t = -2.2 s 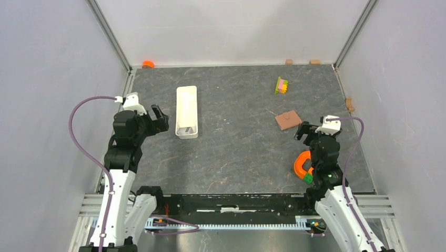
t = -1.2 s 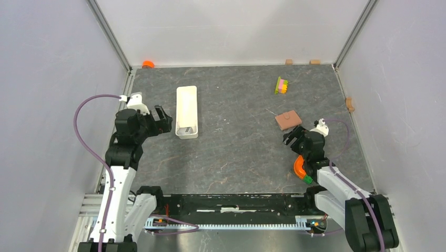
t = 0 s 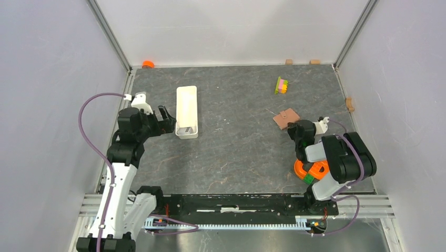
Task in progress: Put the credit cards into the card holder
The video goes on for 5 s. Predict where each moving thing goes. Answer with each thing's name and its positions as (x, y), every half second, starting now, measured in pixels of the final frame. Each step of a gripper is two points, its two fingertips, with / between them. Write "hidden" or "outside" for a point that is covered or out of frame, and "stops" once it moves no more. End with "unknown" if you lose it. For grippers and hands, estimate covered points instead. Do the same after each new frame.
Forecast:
brown leather card holder: (286, 118) (267, 117) (251, 131) (237, 150) (233, 153) (235, 154) (240, 159) (242, 165) (243, 168) (244, 172) (244, 173)
robot's left gripper: (157, 122)/(175, 119) (191, 125)/(206, 128) (224, 134)/(233, 139) (235, 141)/(235, 141) (234, 147)/(234, 147) (219, 135)/(229, 144) (227, 153)/(234, 163) (232, 165)/(236, 175) (234, 170)/(238, 177) (237, 177)/(237, 177) (239, 184)/(239, 184)
robot's right gripper: (290, 123)/(290, 123) (277, 116)/(277, 116) (251, 136)/(251, 136) (243, 147)/(243, 147) (238, 159)/(238, 150) (236, 147)/(236, 147) (243, 160)/(243, 160) (243, 166)/(243, 166) (244, 169)/(244, 169) stops

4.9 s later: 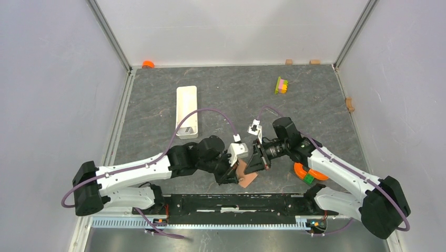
brown leather card holder: (245, 173) (243, 164) (241, 152) (241, 155) (242, 165) (241, 165) (240, 164) (240, 162) (244, 157) (245, 172) (248, 174)
robot's left gripper: (239, 182)/(239, 182) (232, 171)/(238, 181) (217, 156)/(232, 160) (231, 159)/(232, 159) (232, 173)/(232, 173) (229, 171)/(229, 171) (229, 171)/(229, 171) (227, 171)/(227, 171) (227, 167)/(227, 167) (217, 175)/(221, 175) (224, 157)/(235, 163)
robot's right gripper: (244, 171)/(244, 171) (247, 160)/(247, 160) (246, 152)/(246, 152) (246, 156)/(246, 156) (248, 171)/(258, 165) (245, 168)/(254, 159) (241, 170)/(252, 161) (245, 167)/(255, 162) (252, 152)/(252, 152) (253, 174)/(253, 174) (254, 175)/(254, 175)

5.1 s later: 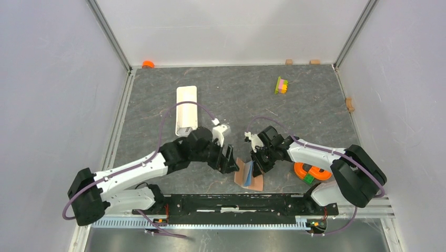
robot's left gripper: (227, 161)/(238, 168) (246, 166)/(256, 175) (244, 172)/(252, 177) (240, 173)/(246, 176) (231, 172)/(237, 175) (233, 177)/(233, 177) (234, 177)/(234, 177) stops
robot's right gripper: (254, 175)/(254, 175) (254, 175)/(254, 175) (254, 175)/(254, 175) (254, 175)/(254, 175) (254, 175)/(254, 175) (253, 172)/(257, 170) (256, 166)/(265, 161) (262, 167)/(274, 162) (253, 153)/(263, 149) (242, 168)/(255, 161) (239, 174)/(253, 166)

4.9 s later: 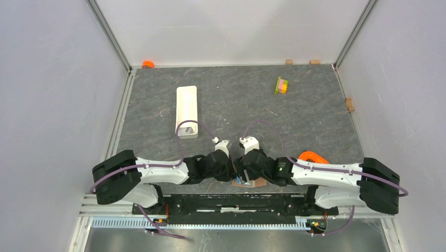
brown leather card holder: (248, 175) (250, 175) (253, 175) (255, 175) (253, 174) (248, 173) (245, 172) (244, 170) (242, 168) (242, 165) (244, 163)
robot's left gripper: (237, 176)/(237, 176) (238, 175)/(238, 175) (236, 174)/(236, 174) (234, 173)/(237, 174) (227, 172)/(238, 171) (237, 173)/(238, 173) (235, 171)/(235, 171) (233, 169)/(233, 169) (231, 167)/(231, 167) (232, 161)/(232, 161) (217, 143)/(232, 147)
robot's right gripper: (239, 173)/(253, 166) (243, 173)/(257, 165) (245, 174)/(259, 168) (254, 170)/(254, 170) (252, 170)/(252, 170) (248, 168)/(248, 168) (254, 158)/(264, 156) (240, 166)/(246, 164) (245, 171)/(251, 169) (250, 169)/(256, 166) (252, 168)/(259, 164)

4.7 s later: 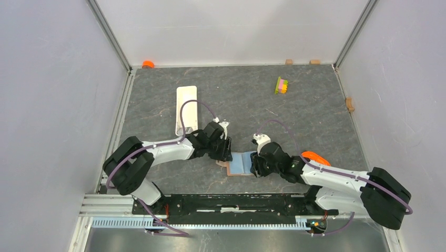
robot's left gripper: (225, 157)/(232, 159) (210, 130)/(227, 136) (189, 130)/(201, 143) (188, 127)/(198, 140) (185, 130)/(195, 143) (184, 131)/(194, 143) (185, 133)/(192, 142) (186, 134)/(190, 139) (187, 134)/(188, 135) (185, 132)/(185, 132) (178, 123)/(178, 123)
robot's right gripper: (251, 169)/(258, 166) (249, 166)/(257, 161) (246, 165)/(254, 160) stops

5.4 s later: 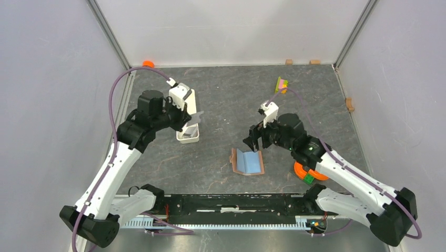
silver credit card: (194, 118) (225, 158) (235, 168) (242, 168) (250, 166) (257, 165) (257, 167) (257, 168) (256, 167) (255, 165) (254, 164)
robot's left gripper: (192, 117)/(192, 117) (221, 152)/(221, 152) (232, 159)/(232, 159) (230, 151)/(238, 157) (232, 158)/(247, 160) (228, 158)/(244, 159) (231, 163)/(244, 164) (237, 165)/(239, 165) stops
robot's right gripper: (244, 140)/(257, 130) (238, 154)/(240, 140) (234, 165)/(234, 160) (250, 155)/(250, 155) (259, 161)/(259, 161) (257, 159)/(257, 159) (259, 163)/(259, 163) (258, 162)/(258, 162) (258, 163)/(258, 163) (257, 159)/(257, 159) (255, 158)/(255, 158)

